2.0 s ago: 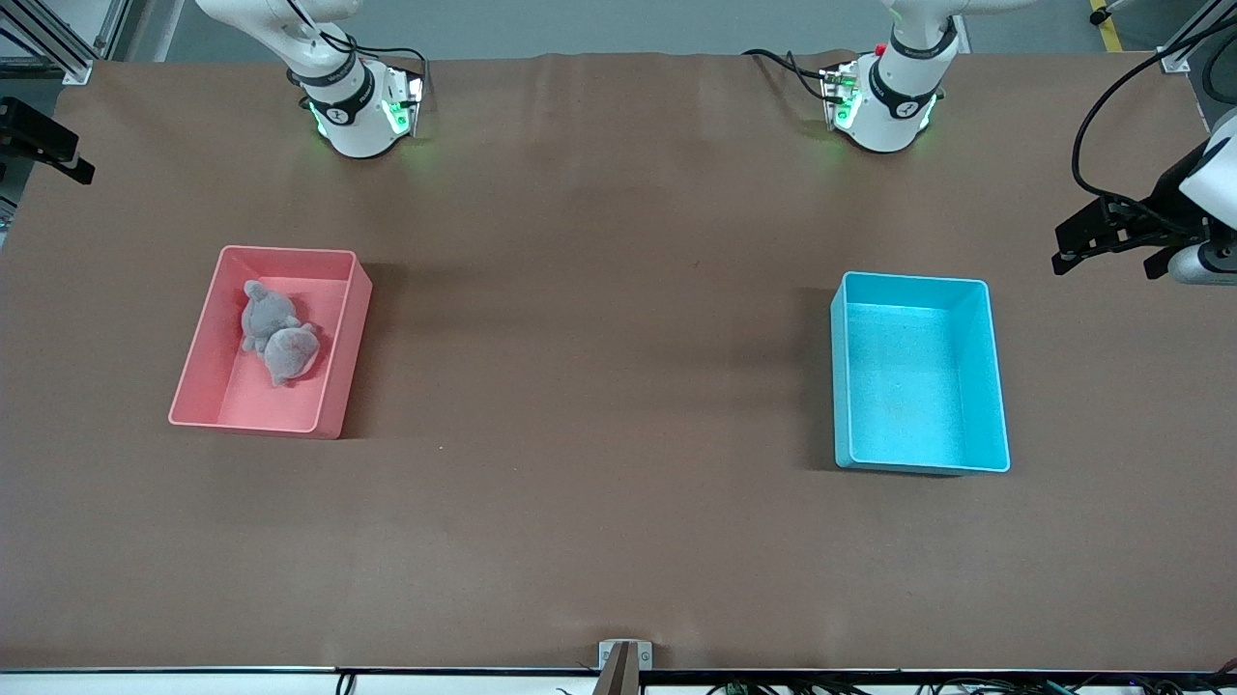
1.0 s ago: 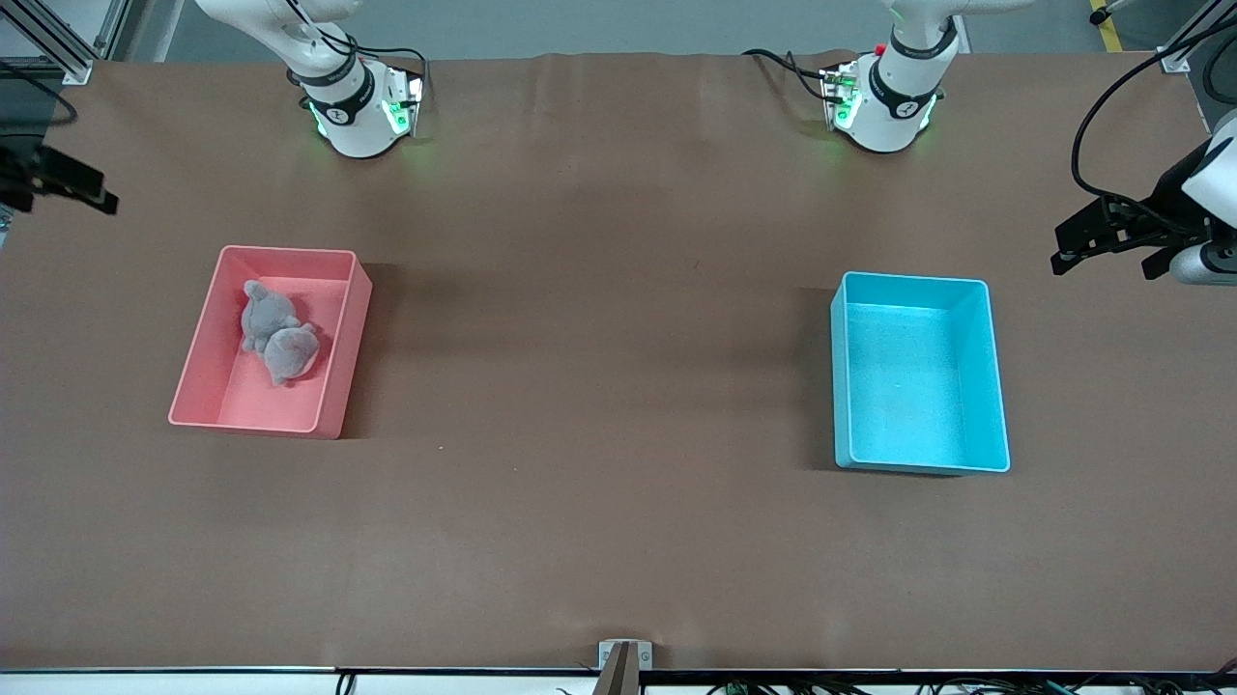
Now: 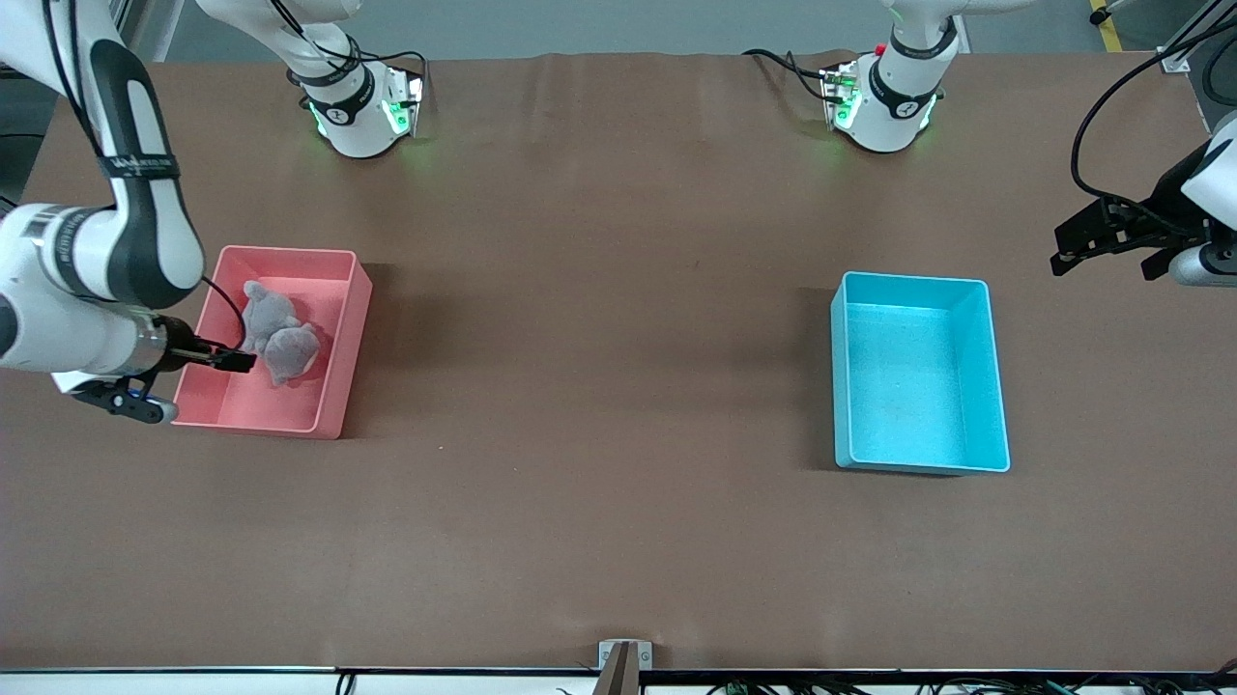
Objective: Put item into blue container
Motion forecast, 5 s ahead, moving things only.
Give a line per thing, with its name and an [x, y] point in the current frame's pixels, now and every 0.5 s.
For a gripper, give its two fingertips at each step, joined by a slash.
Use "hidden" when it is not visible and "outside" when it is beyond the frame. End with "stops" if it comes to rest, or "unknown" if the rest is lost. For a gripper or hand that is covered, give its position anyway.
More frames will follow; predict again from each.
gray plush toy: [290, 351] [290, 351] [290, 351] [290, 351] [289, 351] [315, 350] [375, 358] [459, 366] [548, 373] [568, 378] [570, 395]
robot's left gripper: [1057, 269]/[1141, 273] [1057, 269]/[1141, 273] [1057, 269]/[1141, 273] [1057, 269]/[1141, 273] [1057, 269]/[1141, 273] [1057, 269]/[1141, 273] [1049, 271]/[1132, 275] [1008, 289]/[1086, 295] [990, 286]/[1065, 293] [894, 291]/[965, 297] [799, 331]/[863, 336]
robot's right gripper: [198, 342]/[250, 360] [240, 336]/[282, 362] [269, 337]/[306, 366] [288, 343]/[306, 358] [289, 349]/[298, 356] [243, 351]/[253, 359] [348, 350]/[357, 361] [473, 369]/[480, 380] [551, 369]/[557, 379] [571, 373]/[579, 386] [563, 360]/[586, 401]

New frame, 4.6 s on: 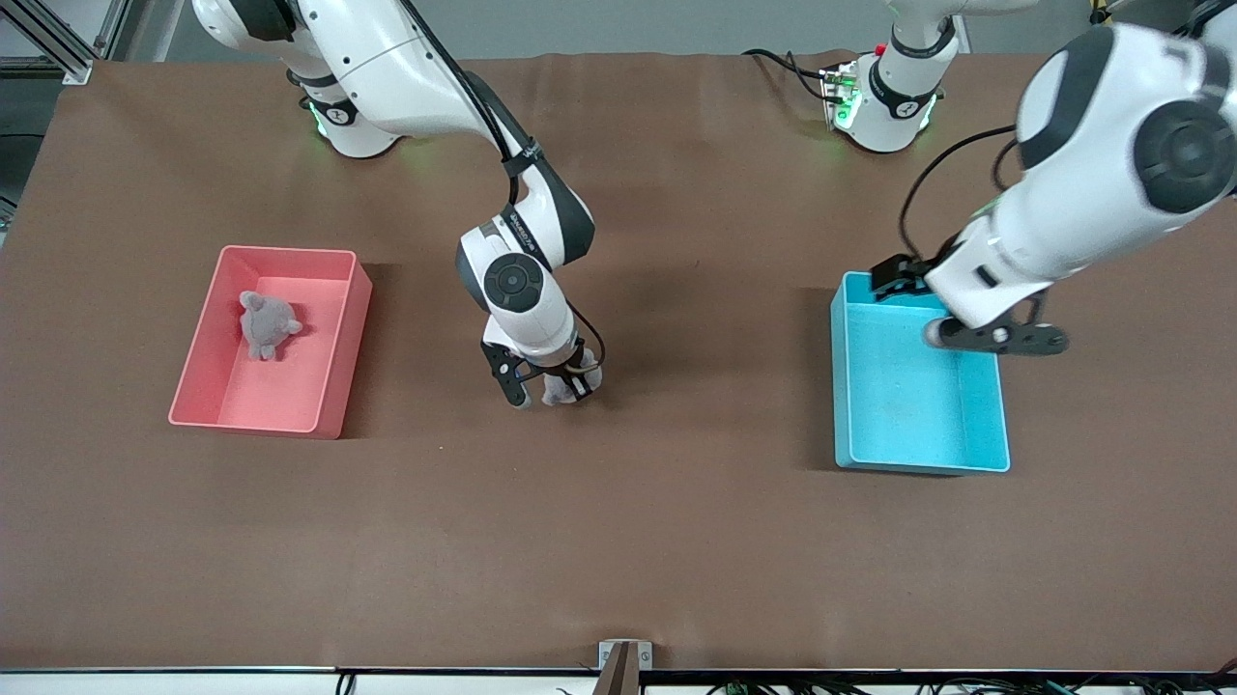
gray plush toy: [570, 378] [570, 397] [570, 398] [570, 398] [570, 398] [569, 399] [567, 400] [562, 400] [576, 400] [677, 369] [795, 352]
robot's left gripper: [879, 296]/[950, 302] [790, 333]/[854, 338] [715, 361]/[773, 360] [625, 370]/[678, 364] [575, 387]/[623, 381] [556, 399]/[600, 392] [554, 399]/[597, 392] [554, 400]/[586, 395] [565, 405]/[580, 403] [667, 366]/[684, 365] [848, 337]/[864, 340]
robot's right gripper: [571, 371]/[580, 387] [562, 361]/[585, 403] [491, 363]/[526, 403] [335, 354]/[381, 378] [234, 329]/[279, 343] [219, 324]/[262, 334] [228, 319]/[269, 334] [235, 307]/[274, 330] [265, 300]/[303, 326] [259, 299]/[297, 325] [267, 305]/[293, 321]

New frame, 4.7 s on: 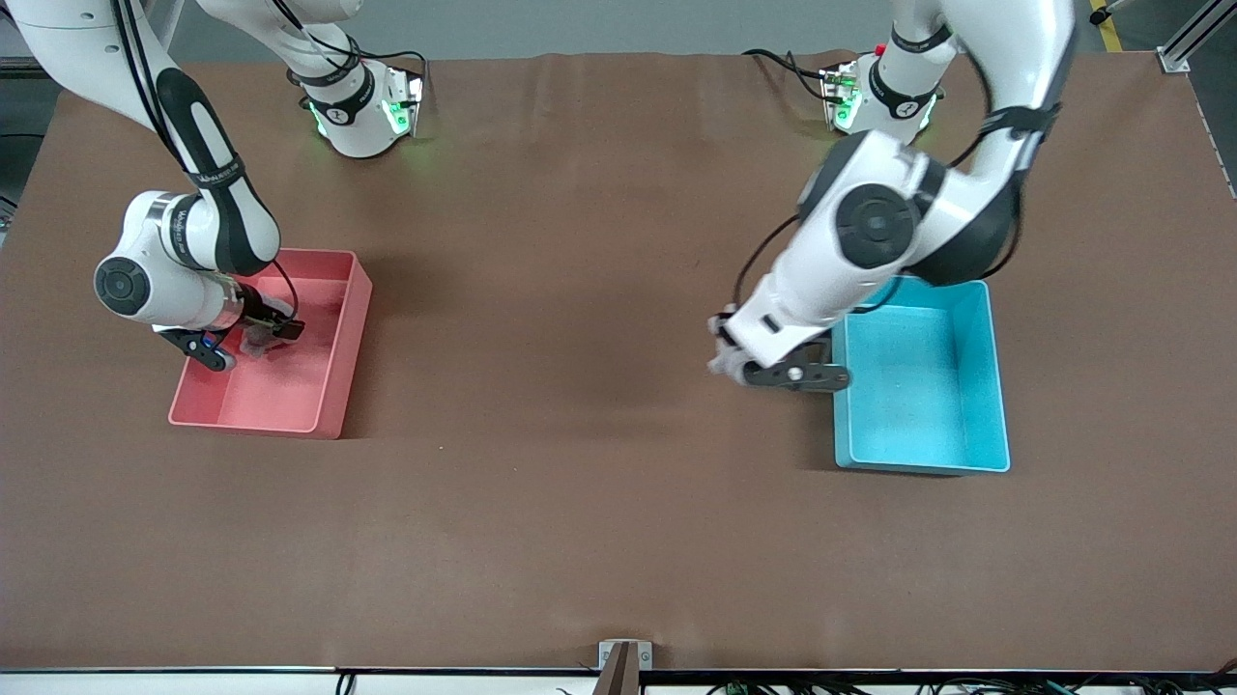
gray plush toy: [736, 349] [836, 354] [937, 359] [938, 376] [933, 389] [935, 393] hidden [935, 396] stops
gray plush toy: [265, 326] [254, 326] [243, 326] [286, 340] [366, 357] [472, 376] [537, 381] [555, 383] [560, 406] stops
robot's left gripper: [736, 350]/[753, 351] [924, 339]/[940, 344] [953, 356]/[968, 361] [941, 380]/[955, 385] [929, 383]/[947, 390] [918, 383]/[958, 397] [903, 374]/[961, 390] [794, 354]/[855, 357] [730, 354]/[789, 352] [686, 368]/[742, 363] [625, 400]/[677, 389]
robot's right gripper: [259, 300]/[297, 325] [271, 308]/[287, 319] [259, 311]/[270, 319] [273, 323]/[285, 332] [386, 343]/[396, 353] [506, 360]/[515, 370] [556, 369]/[563, 380] [572, 369]/[579, 381] [566, 363]/[590, 403] [513, 358]/[549, 398] [357, 373]/[410, 400]

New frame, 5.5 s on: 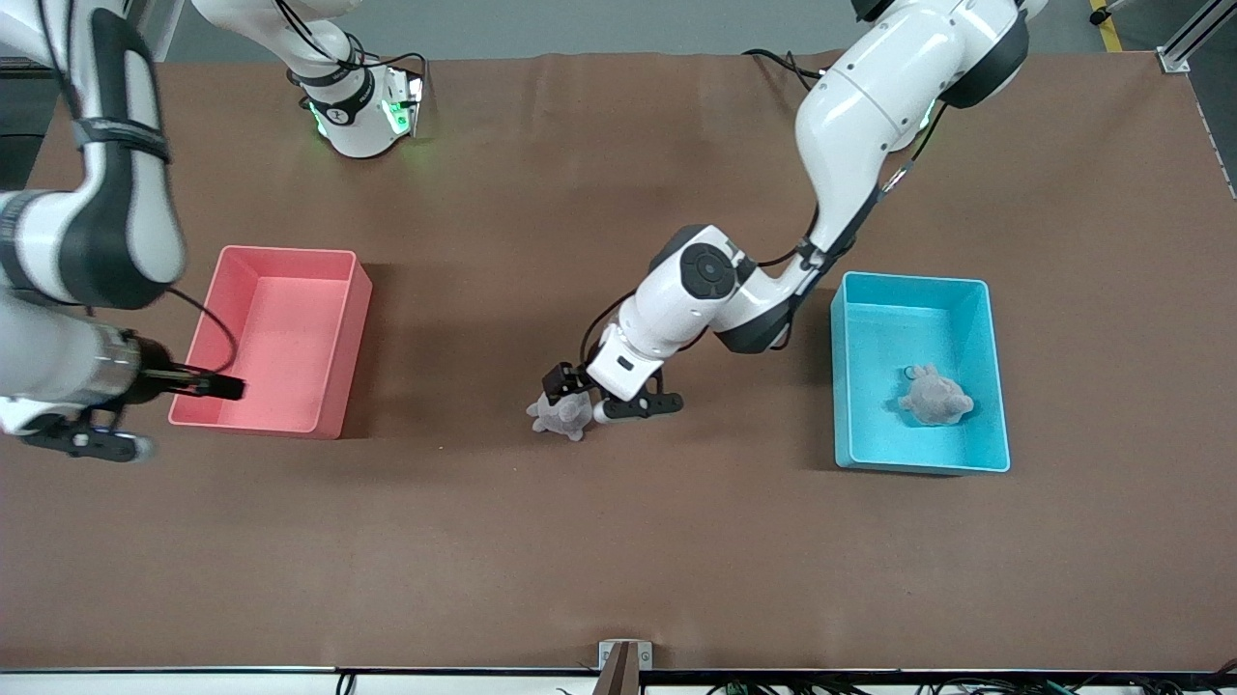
gray plush toy: [560, 407] [560, 408] [560, 411] [560, 413] [560, 414] [560, 414] [570, 409] [675, 361] [836, 339] [901, 334] [904, 340]
robot's left gripper: [551, 402]/[599, 397] [530, 402]/[580, 403] [538, 411]/[588, 418] [546, 415]/[594, 421] [544, 412]/[588, 418] [552, 418]/[572, 421] [565, 409]/[582, 411] [673, 357]/[691, 358] [844, 343]/[861, 347] [902, 344]/[917, 349] [902, 349]/[917, 354]
robot's right gripper: [179, 378]/[242, 390] [102, 374]/[167, 384] [80, 370]/[146, 382] [83, 371]/[149, 382] [78, 367]/[145, 377] [83, 362]/[152, 372] [74, 355]/[143, 365] [65, 335]/[134, 345] [43, 286]/[113, 296] [20, 251]/[96, 260] [15, 236]/[93, 244]

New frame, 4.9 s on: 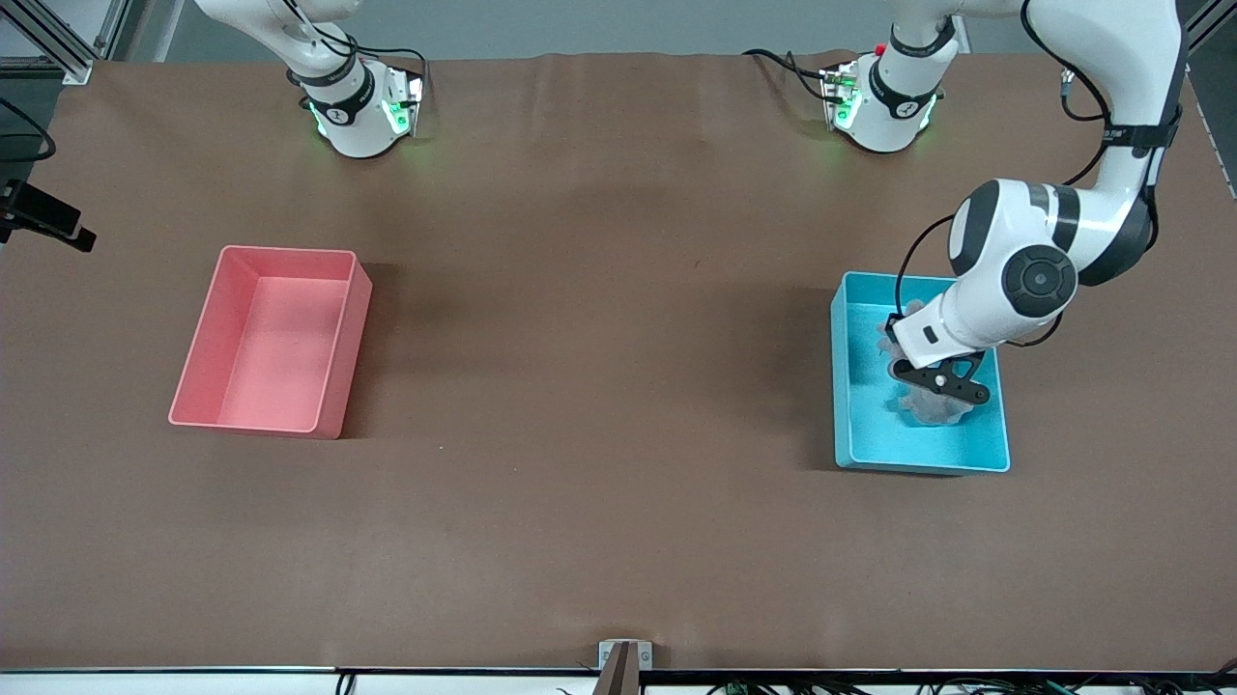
robot's left gripper: [904, 347]/[920, 352] [890, 354]/[906, 360] [887, 358]/[907, 364] [882, 352]/[934, 369] [920, 318]/[981, 334] [956, 265]/[1026, 280] [1030, 246]/[1110, 253] [1081, 249]/[1168, 252] [1094, 276]/[1185, 279] stops
robot's right gripper: [13, 236]/[90, 244] [15, 236]/[95, 245] [15, 236]/[94, 244] [10, 231]/[89, 240] [6, 226]/[86, 232] [15, 228]/[95, 233] [16, 229]/[96, 233] [18, 221]/[98, 225] [17, 201]/[98, 204] [16, 193]/[96, 196] [20, 190]/[99, 193]

